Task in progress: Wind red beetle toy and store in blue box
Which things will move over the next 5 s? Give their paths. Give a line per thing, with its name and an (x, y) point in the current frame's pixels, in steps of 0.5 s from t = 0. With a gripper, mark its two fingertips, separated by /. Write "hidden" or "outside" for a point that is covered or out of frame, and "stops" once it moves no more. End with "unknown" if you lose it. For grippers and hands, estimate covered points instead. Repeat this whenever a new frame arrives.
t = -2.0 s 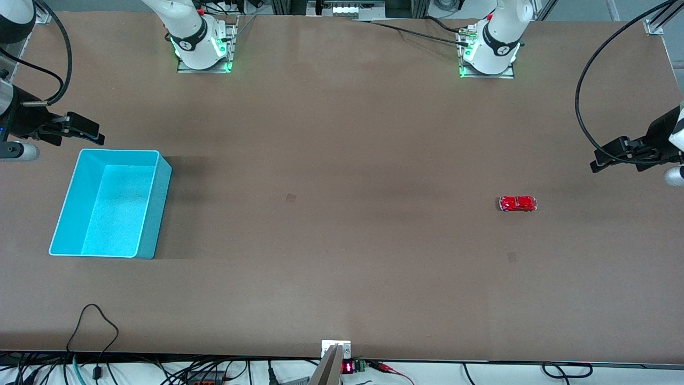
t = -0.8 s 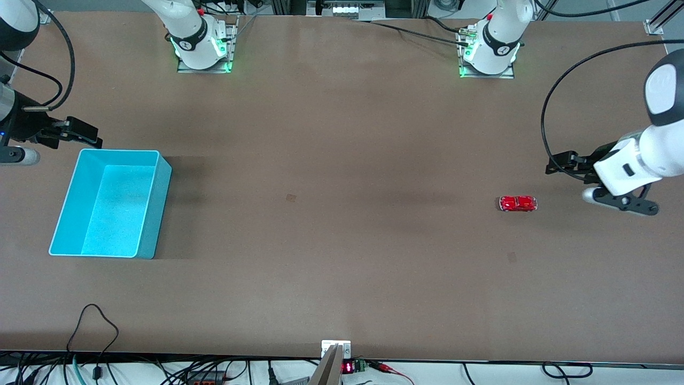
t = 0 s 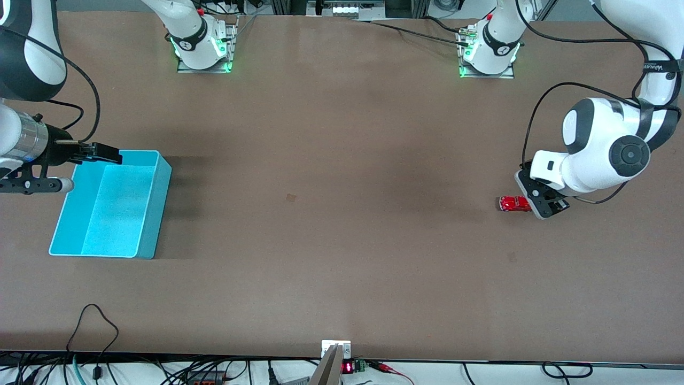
red beetle toy car: (517, 203) (517, 203) (517, 203) (517, 203) (517, 203) (517, 203) (517, 203) (517, 201) (517, 201) (527, 200) (554, 196)
robot's left gripper: (519, 178)/(536, 205) (517, 186)/(527, 213) (518, 186)/(525, 214) (518, 186)/(524, 212) (519, 185)/(522, 211) (519, 186)/(523, 212) (519, 190)/(522, 210) (519, 195)/(521, 207) (519, 195)/(521, 207) (527, 194)/(530, 206) (555, 190)/(558, 202)

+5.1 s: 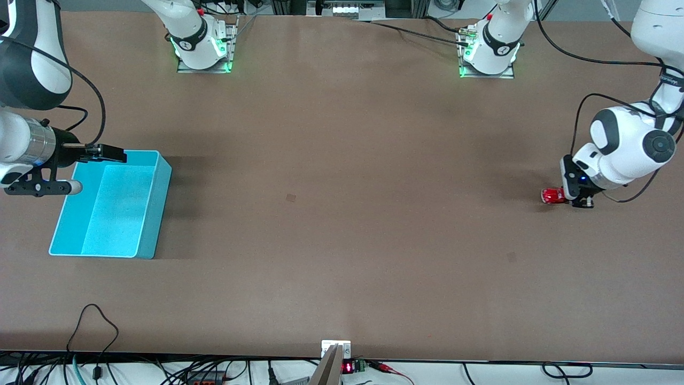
red beetle toy car: (559, 196) (567, 194) (519, 195) (386, 196) (247, 196) (189, 196) stops
robot's left gripper: (561, 190)/(563, 202) (572, 184)/(574, 201) (580, 173)/(580, 202) (568, 181)/(572, 212) (565, 196)/(585, 227) (592, 215)/(632, 224) (611, 186)/(647, 184) (593, 175)/(631, 173) (596, 166)/(633, 164) (591, 163)/(629, 160) (592, 157)/(630, 155)
robot's right gripper: (88, 159)/(123, 158) (88, 159)/(123, 158) (89, 159)/(123, 158) (89, 159)/(123, 158) (88, 159)/(123, 158) (88, 159)/(123, 158) (94, 158)/(129, 157) (139, 167)/(171, 158) (162, 185)/(181, 161) (167, 198)/(177, 172) (177, 203)/(186, 177)

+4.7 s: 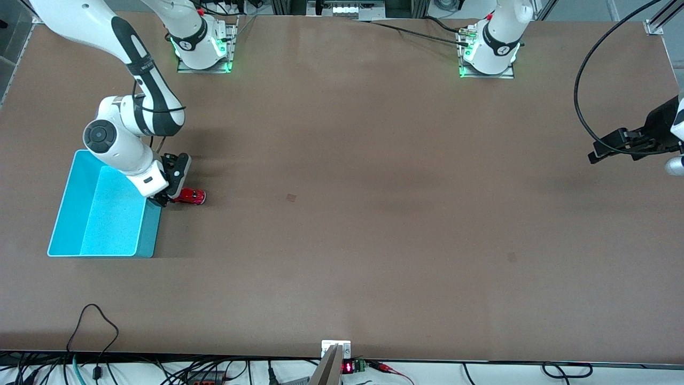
red beetle toy car: (188, 196) (188, 196) (188, 196) (156, 191) (122, 186) (99, 182) (109, 182) (120, 181) stops
robot's right gripper: (172, 200)/(181, 175) (182, 204)/(190, 179) (187, 199)/(191, 188) (190, 196)/(198, 185) (137, 192)/(151, 185) (90, 184)/(104, 183) (99, 187)/(112, 187) (113, 183)/(126, 185) (108, 183)/(132, 186) (79, 178)/(109, 180) (44, 155)/(83, 153)

